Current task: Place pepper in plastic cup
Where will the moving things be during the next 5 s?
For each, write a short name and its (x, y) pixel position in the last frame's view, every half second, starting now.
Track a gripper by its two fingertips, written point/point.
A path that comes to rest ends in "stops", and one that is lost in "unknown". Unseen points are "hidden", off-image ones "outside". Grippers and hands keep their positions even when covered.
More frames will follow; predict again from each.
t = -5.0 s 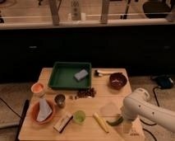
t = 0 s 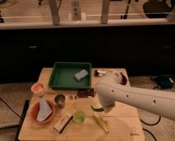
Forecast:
green chili pepper: (100, 109) (99, 111) (98, 113) (96, 115) (95, 118) (94, 120) (92, 121) (86, 121) (81, 120) (77, 119) (74, 117)
robot's right gripper: (106, 112)/(104, 107) (102, 112)/(101, 110) (96, 114)/(95, 112) (96, 117)/(95, 115) (96, 120)/(94, 116) (96, 121)/(95, 119) (97, 123)/(96, 120) (92, 121)/(91, 120) (86, 119)/(85, 118) (83, 117)/(82, 116) (80, 116)/(79, 115)

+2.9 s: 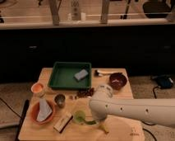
green chili pepper: (93, 122) (87, 121) (82, 120) (78, 119) (75, 118) (73, 117) (71, 118) (72, 120) (71, 121) stops
robot's right gripper: (97, 123)/(96, 120) (94, 122)/(93, 120) (87, 120)/(86, 119) (83, 117)/(83, 116) (81, 116)/(80, 115) (81, 117)/(76, 113) (85, 122)/(71, 109) (84, 124)/(69, 110) (84, 123)/(69, 109) (85, 122)/(70, 108) (86, 120)/(70, 107)

